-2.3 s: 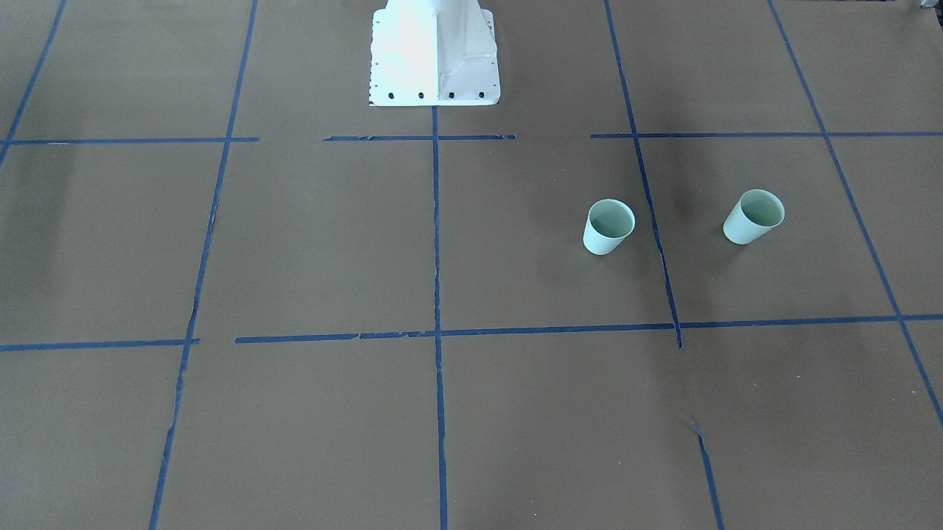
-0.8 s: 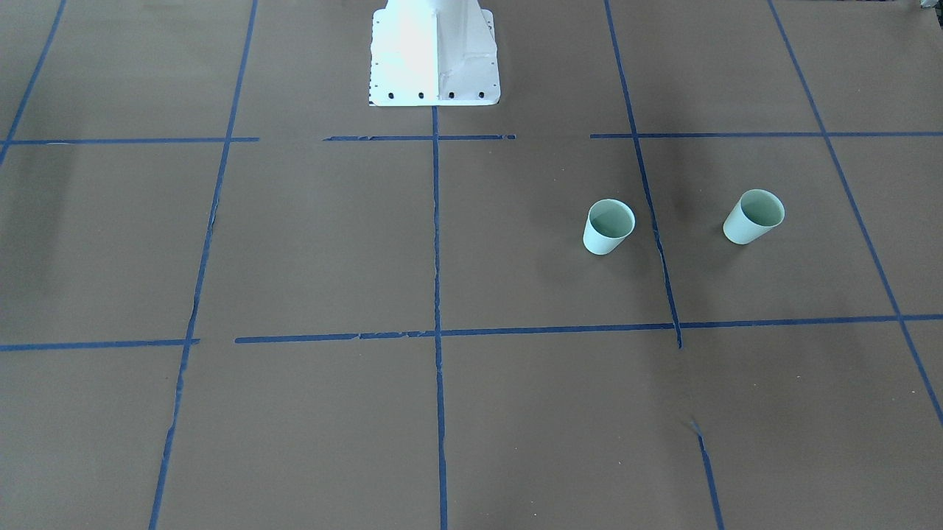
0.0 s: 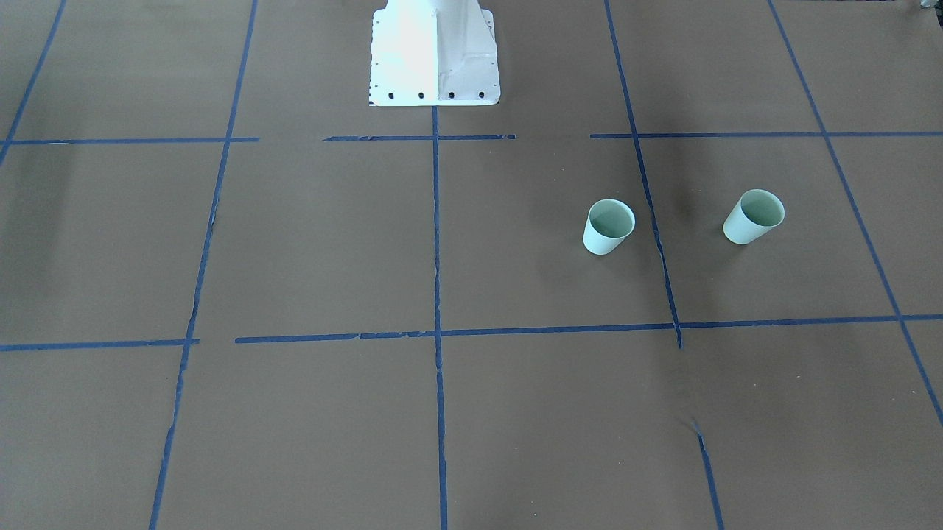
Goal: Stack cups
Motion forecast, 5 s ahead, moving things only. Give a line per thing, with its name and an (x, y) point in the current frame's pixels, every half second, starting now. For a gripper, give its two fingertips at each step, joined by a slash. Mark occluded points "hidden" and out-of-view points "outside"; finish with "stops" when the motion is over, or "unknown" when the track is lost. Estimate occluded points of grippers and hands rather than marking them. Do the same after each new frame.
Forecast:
mint green cup: (753, 216) (753, 216) (753, 216) (753, 216) (752, 216) (752, 215) (747, 210) (729, 200) (692, 196) (654, 193) (626, 194)
robot's left gripper: outside outside/(921, 190) (861, 194)/(815, 198) (829, 200)/(783, 206) (812, 201)/(767, 206) (793, 206)/(758, 209) (763, 205)/(762, 205) (747, 190)/(745, 191) (673, 183)/(672, 184) (645, 178)/(644, 179) (642, 178)/(640, 179)

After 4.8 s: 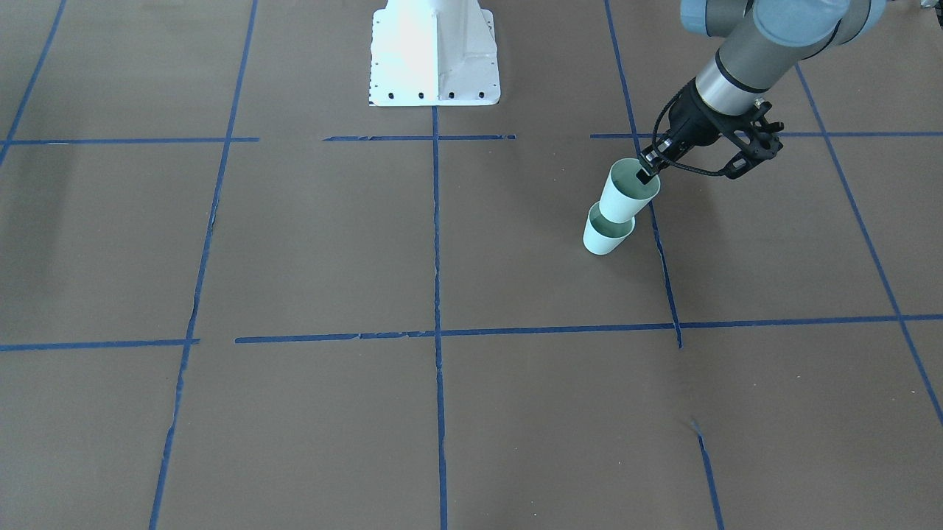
mint green cup: (628, 190) (622, 202) (616, 214) stops
robot's left gripper: (643, 178)/(641, 179) (641, 178)/(640, 179) (650, 173)/(631, 184) (684, 170)/(652, 182) (844, 178)/(799, 179) outside/(942, 160) outside stops

